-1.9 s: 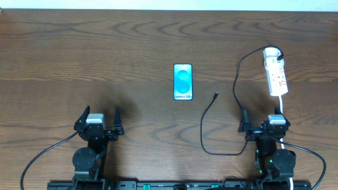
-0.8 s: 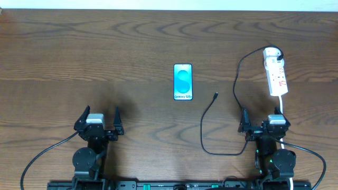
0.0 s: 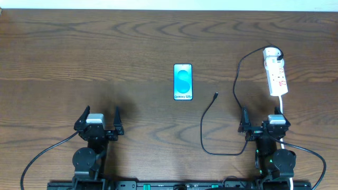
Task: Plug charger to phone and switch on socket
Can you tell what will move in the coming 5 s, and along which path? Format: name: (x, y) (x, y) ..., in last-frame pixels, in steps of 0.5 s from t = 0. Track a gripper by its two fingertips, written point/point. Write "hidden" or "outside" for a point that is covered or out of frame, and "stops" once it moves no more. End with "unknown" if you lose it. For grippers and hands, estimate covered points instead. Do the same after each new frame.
robot's left gripper: (90, 108)/(117, 108) (90, 108)/(117, 108) (92, 107)/(118, 108) (98, 100)/(125, 106) (91, 92)/(121, 98) (114, 81)/(139, 84) (135, 78)/(162, 78) (162, 66)/(188, 67) (168, 77)/(190, 75) (172, 81)/(194, 81) (175, 75)/(196, 75)

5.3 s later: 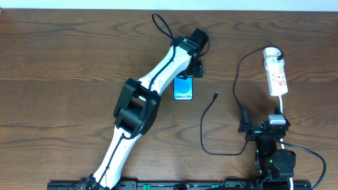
blue-screen smartphone: (183, 82) (183, 82) (183, 82) (184, 82) (184, 82) (185, 82) (185, 82) (185, 82) (182, 88) (196, 79) (201, 69)
robot's left gripper: (173, 75)/(194, 75) (172, 78)/(192, 78) (174, 79)/(195, 80) (174, 81)/(195, 82) (174, 82)/(194, 83) (175, 82)/(194, 83) (176, 83)/(193, 83) (176, 83)/(193, 83) (174, 87)/(192, 88) (191, 79)/(211, 77) (197, 71)/(211, 58)

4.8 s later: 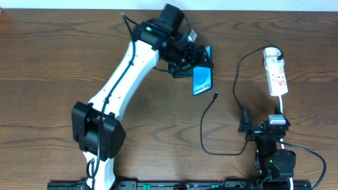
blue-screen smartphone: (202, 72) (200, 63) (190, 53) (186, 50) stops
robot's left gripper: (196, 73)/(213, 65) (195, 68)/(206, 50) (185, 59)/(191, 36) stops

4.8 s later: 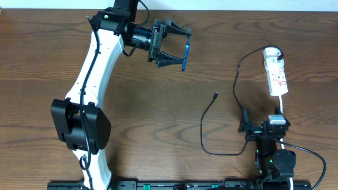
blue-screen smartphone: (186, 50) (186, 50) (186, 50) (186, 50) (186, 50) (186, 50) (187, 50) (185, 51) (178, 51) stops
robot's left gripper: (184, 59)/(190, 35) (184, 59)/(190, 35) (184, 59)/(190, 35) (184, 59)/(190, 35) (184, 59)/(190, 35) (184, 59)/(190, 35) (184, 59)/(190, 35) (182, 59)/(189, 37) (173, 59)/(182, 39) stops
robot's right gripper: (245, 108)/(274, 107) (245, 108)/(274, 107) (245, 108)/(274, 107) (245, 108)/(274, 107) (234, 111)/(260, 105) (237, 130)/(256, 106) (228, 102)/(252, 83) (200, 89)/(219, 80) (177, 66)/(207, 62) (176, 54)/(199, 55) (178, 53)/(191, 54)

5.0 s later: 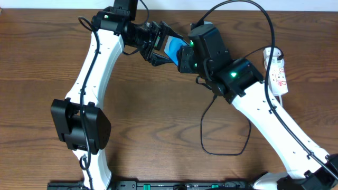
blue-screen smartphone: (177, 50) (178, 50) (178, 50) (184, 49) (190, 46) (195, 43) (191, 45) (186, 45) (183, 44) (182, 44) (178, 45)
robot's left gripper: (172, 58)/(182, 38) (174, 58)/(182, 37) (174, 58)/(183, 37) (174, 60)/(184, 35) (173, 57)/(183, 32) (178, 56)/(185, 31) (182, 54)/(187, 33) (183, 49)/(186, 38) (184, 47)/(185, 40) (184, 44)/(184, 43) (176, 43)/(176, 42)
robot's right gripper: (178, 53)/(191, 54) (180, 52)/(188, 53) (183, 51)/(185, 51) (185, 52)/(185, 52) (201, 43)/(201, 43) (200, 44)/(200, 44) (196, 46)/(196, 46) (191, 46)/(191, 46) (190, 46)/(190, 46) (188, 41)/(189, 51) (201, 31)/(217, 57)

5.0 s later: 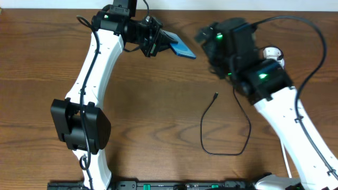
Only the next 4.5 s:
blue-screen smartphone: (178, 45) (157, 57) (154, 59) (154, 60) (154, 60) (154, 60) (155, 59) (165, 50) (189, 30) (203, 19)
black charging cable: (232, 110) (232, 110) (232, 110) (232, 110) (232, 110) (232, 110) (232, 110) (231, 108) (227, 101) (223, 95)
robot's left gripper: (176, 43)/(176, 42) (156, 56)/(157, 56) (153, 57)/(154, 56) (153, 58)/(154, 57) (153, 58)/(154, 57) (153, 58)/(154, 57) (153, 58)/(154, 57) (168, 48)/(169, 48) (190, 22)/(190, 22) (202, 14)/(202, 14)
robot's right gripper: (201, 31)/(217, 57) (218, 76)/(242, 88) (209, 96)/(223, 102) (209, 99)/(219, 104) (211, 98)/(220, 103) (212, 100)/(220, 104) (214, 100)/(217, 101) (210, 98)/(210, 98) (203, 77)/(203, 77) (201, 74)/(201, 74)

